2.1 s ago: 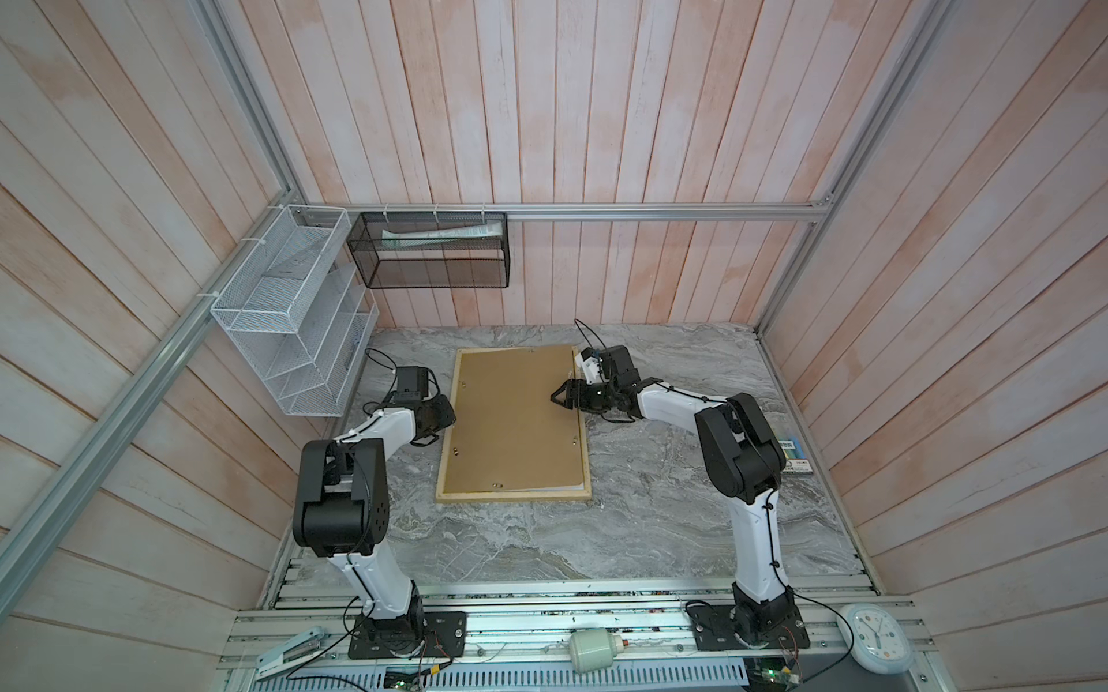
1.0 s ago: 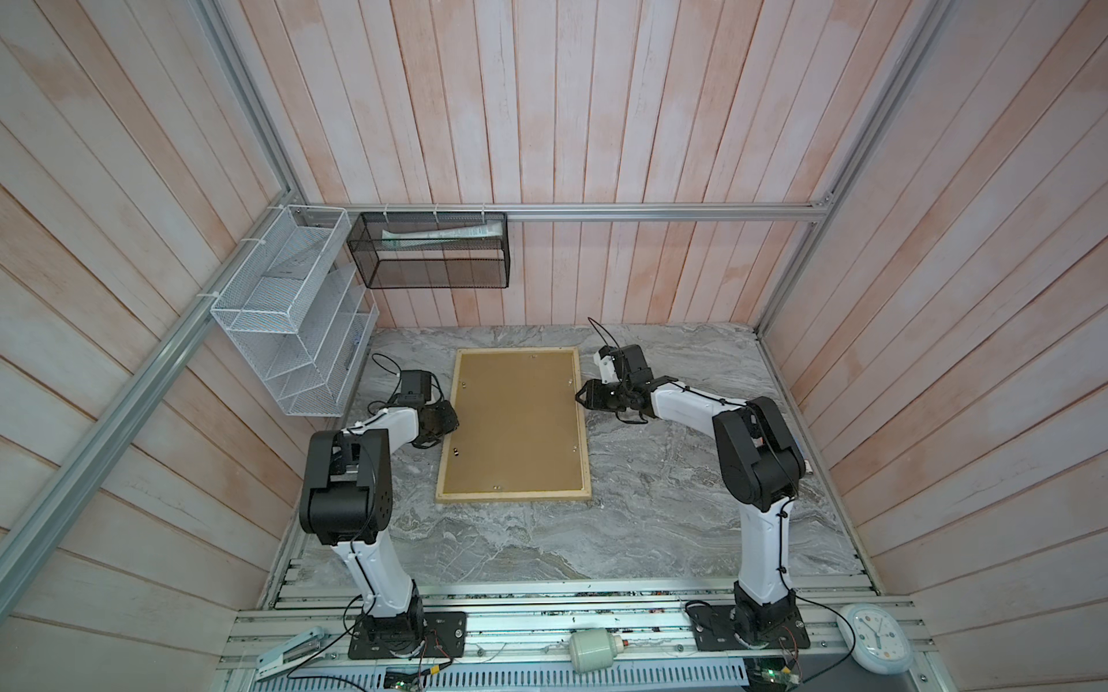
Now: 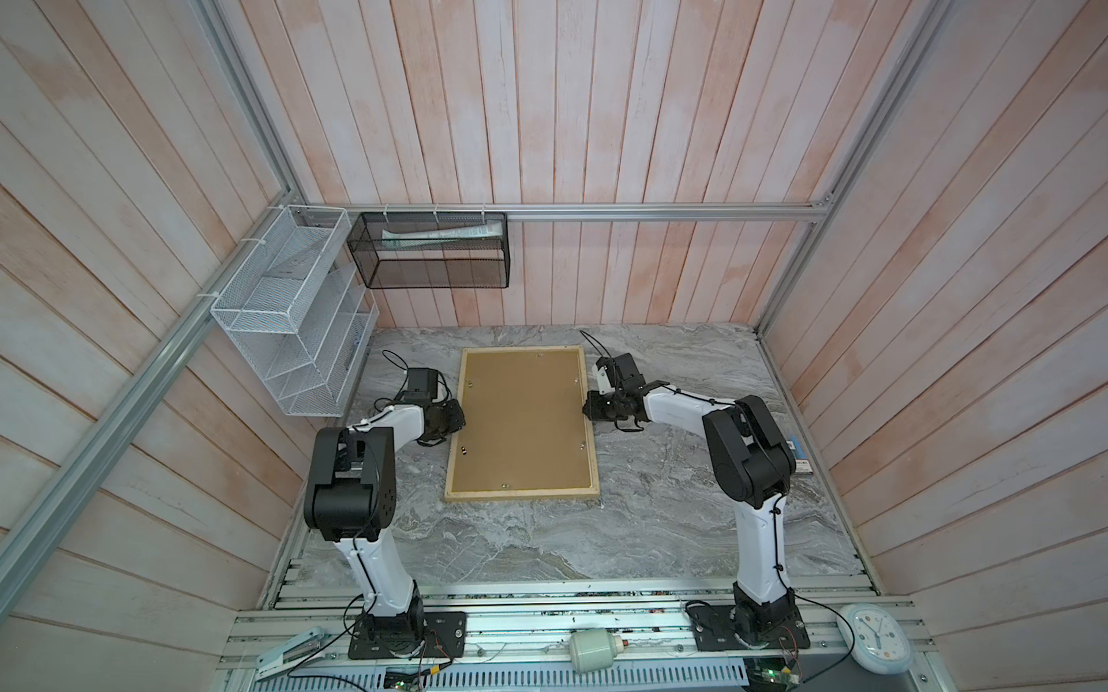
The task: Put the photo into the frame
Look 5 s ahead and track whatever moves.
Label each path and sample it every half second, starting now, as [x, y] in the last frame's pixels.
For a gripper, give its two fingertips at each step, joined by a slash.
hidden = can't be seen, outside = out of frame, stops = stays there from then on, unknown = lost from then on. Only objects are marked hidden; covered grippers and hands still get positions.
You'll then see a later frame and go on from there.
wooden picture frame: [523, 420] [561, 424] [582, 436] stops
brown backing board: [523, 420] [561, 424] [582, 436] stops
robot's left gripper: [455, 424]/[462, 421] [493, 428]/[500, 425] [511, 438]/[519, 436] [500, 427]/[514, 423] [499, 422]/[512, 420] [503, 427]/[516, 425] [506, 426]/[517, 424] stops
robot's right gripper: [583, 410]/[589, 411] [622, 415]/[627, 415] [643, 428]/[649, 429] [646, 436]/[668, 439] [644, 418]/[663, 420] [605, 399]/[614, 400] [558, 399]/[565, 402] [535, 397]/[542, 401] [522, 394]/[530, 398] [513, 393]/[521, 397] [513, 391]/[520, 397]

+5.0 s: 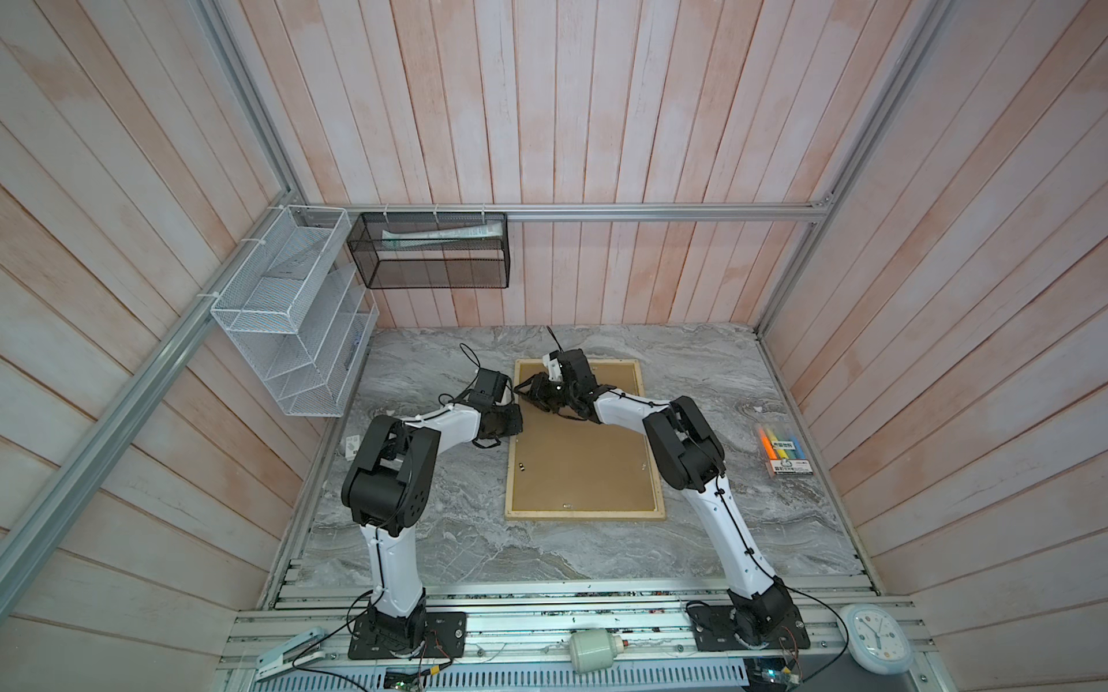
robot's left gripper: [512, 426]/[520, 424] [513, 426]/[519, 424] [514, 426]/[520, 425] [514, 424]/[520, 423] [515, 423]/[520, 422] [514, 422]/[519, 421] [518, 419]/[525, 417] [513, 415]/[524, 411] [509, 471]/[521, 469] [511, 479]/[523, 477] [517, 478]/[525, 476]
robot's right gripper: [513, 391]/[520, 397] [518, 394]/[524, 403] [520, 391]/[524, 401] [517, 385]/[520, 395] [516, 384]/[520, 394] [533, 387]/[541, 395] [599, 373]/[611, 382] [582, 399]/[595, 408] [548, 439]/[560, 445] [532, 451]/[543, 455] [528, 454]/[538, 458]

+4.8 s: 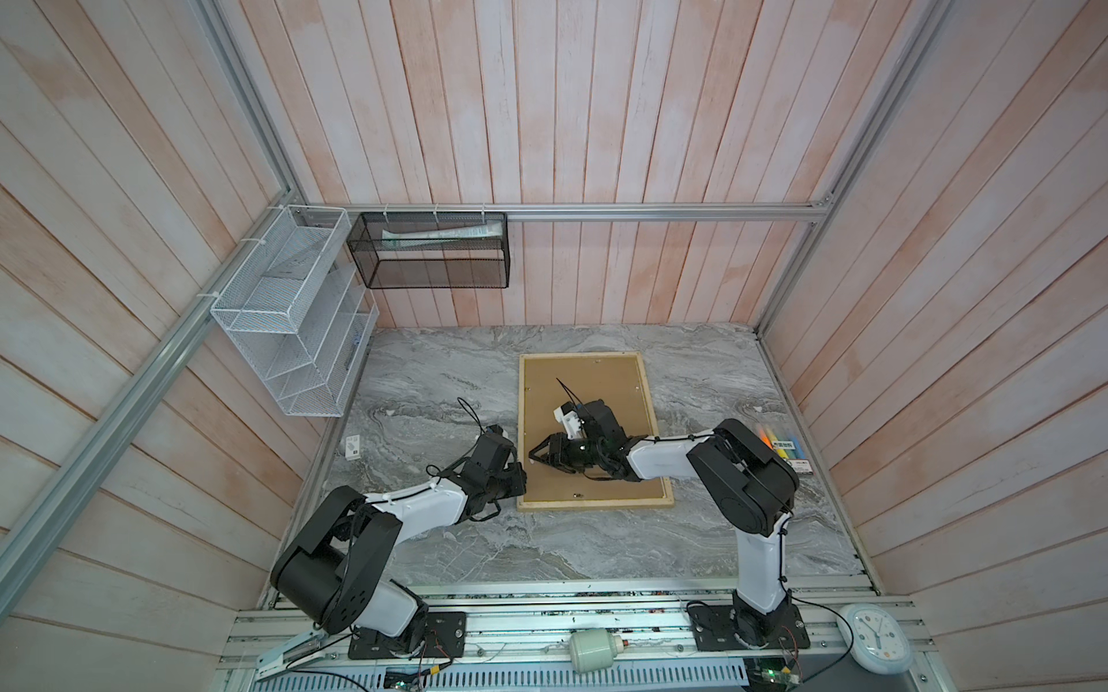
robot's right gripper: [530, 455]/[540, 459] [525, 454]/[535, 459] [520, 453]/[529, 459] [519, 449]/[526, 457] [518, 444]/[524, 454] [518, 443]/[524, 454] [517, 444]/[524, 454] [516, 449]/[523, 460] [517, 446]/[523, 457] [514, 439]/[521, 449] [510, 431]/[516, 443]

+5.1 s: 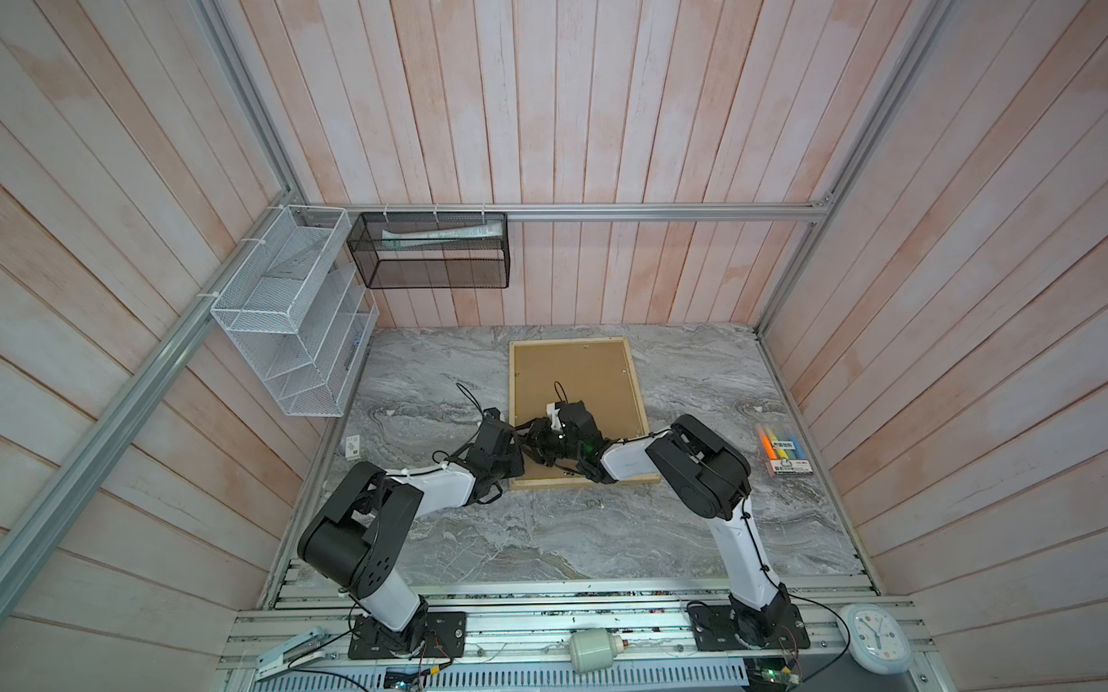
wooden picture frame: [578, 410] [591, 415] [596, 417] [596, 417] [597, 416] [599, 416] [583, 417] [548, 420] [552, 417] [572, 412] [590, 415]
brown backing board: [578, 410] [591, 415] [596, 417] [596, 417] [597, 416] [599, 416] [583, 417] [548, 420] [552, 417] [572, 412] [590, 415]
robot's left gripper: [512, 458]/[518, 457] [519, 455]/[525, 454] [520, 441]/[532, 440] [514, 478]/[527, 474] [521, 483]/[534, 479] [520, 481]/[533, 477] [508, 480]/[523, 474] [499, 487]/[514, 480] [500, 486]/[516, 480] [519, 451]/[530, 449] [529, 412]/[536, 413]
robot's right gripper: [510, 431]/[516, 442] [546, 391]/[558, 399] [625, 382]/[644, 389] [647, 382]/[665, 387] [649, 390]/[665, 395] [649, 404]/[667, 409] [645, 425]/[662, 432] [584, 442]/[597, 446] [585, 433]/[598, 437] [608, 419]/[620, 425] [620, 417]/[632, 423]

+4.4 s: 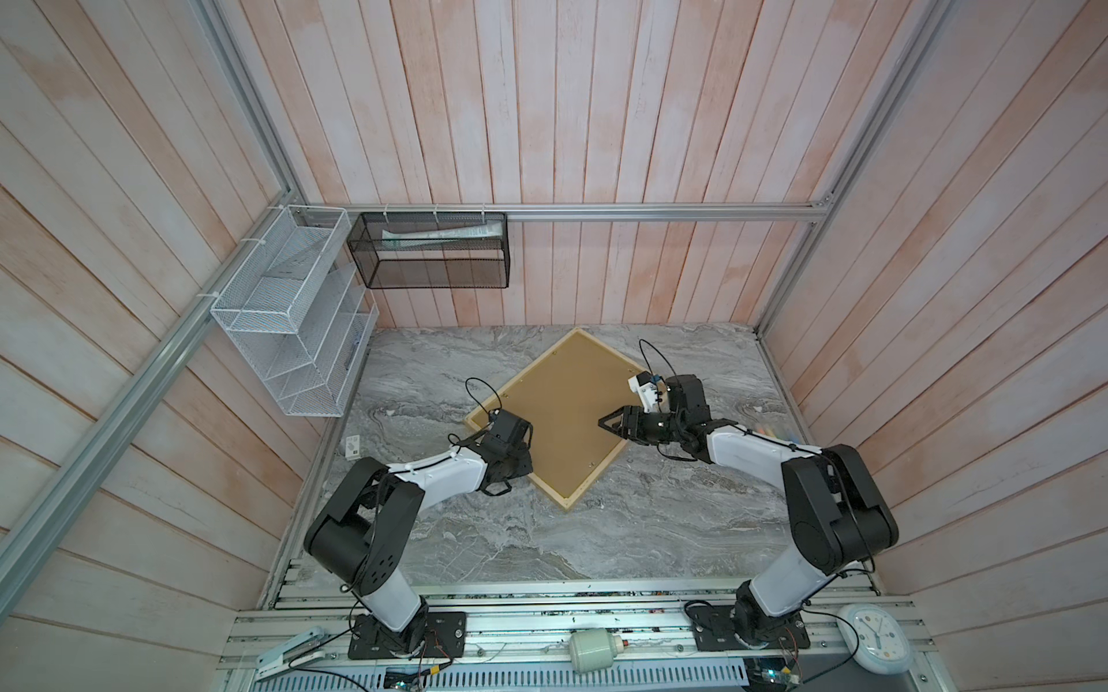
wooden picture frame: [568, 412] [586, 414] [605, 417] [620, 419] stops
brown backing board: [568, 412] [586, 414] [605, 417] [620, 419] stops
robot's left gripper: [512, 465]/[524, 462] [533, 415]/[540, 415] [528, 421]/[538, 422] [529, 425]/[537, 425] stops
robot's right gripper: [600, 422]/[612, 427] [620, 417]/[632, 423] [617, 415]/[628, 422] [590, 413]/[599, 420] [569, 409]/[578, 416] [545, 400]/[554, 408] [535, 397]/[543, 406] [531, 396]/[538, 406] stops

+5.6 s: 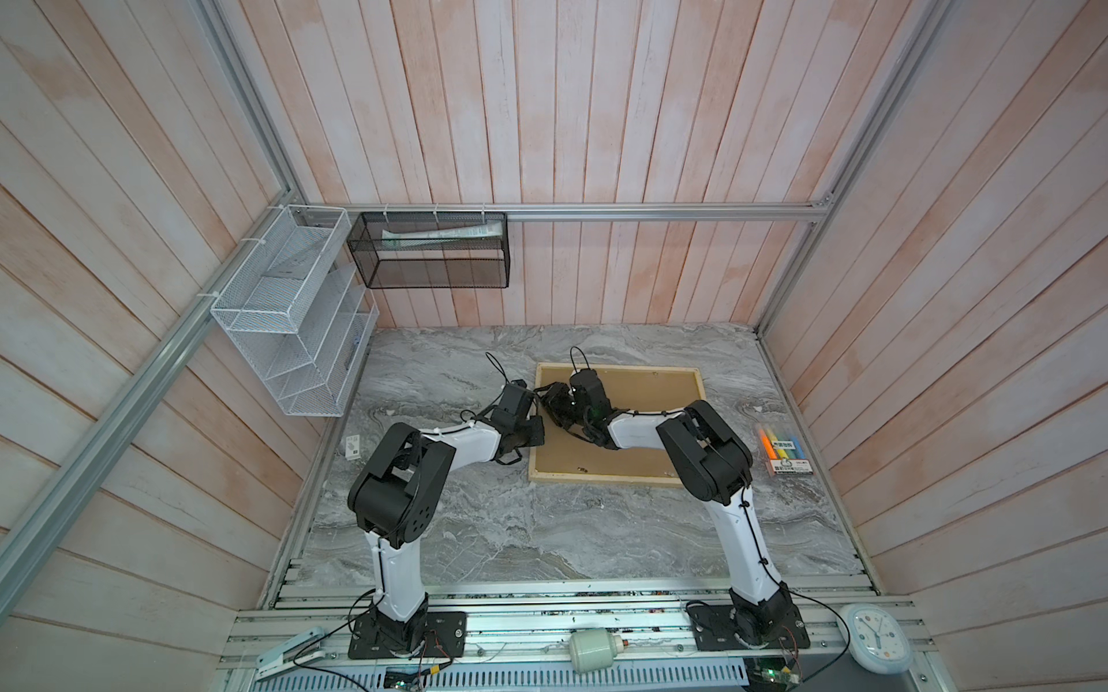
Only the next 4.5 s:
wooden picture frame: [623, 422] [623, 422] [618, 417] [614, 418] [608, 418] [601, 417] [599, 417] [598, 417] [593, 411] [591, 407]
brown backing board: [623, 422] [623, 422] [618, 417] [614, 418] [608, 418] [601, 417] [599, 417] [598, 417] [593, 411] [591, 407]
robot's left gripper: [534, 433]/[539, 432] [534, 433]/[540, 432] [531, 431]/[537, 430] [524, 429]/[529, 428] [505, 420]/[513, 418] [492, 440]/[502, 436] [494, 462]/[504, 456] [509, 466]/[520, 460] [517, 453]/[529, 448] [518, 444]/[529, 439]
robot's right gripper: [534, 392]/[543, 404] [535, 391]/[543, 404] [530, 389]/[539, 401] [555, 376]/[567, 384] [632, 396]/[645, 406] [664, 392]/[678, 402] [673, 394]/[688, 404] [671, 396]/[685, 406] [666, 413]/[678, 422] [669, 424]/[676, 428]

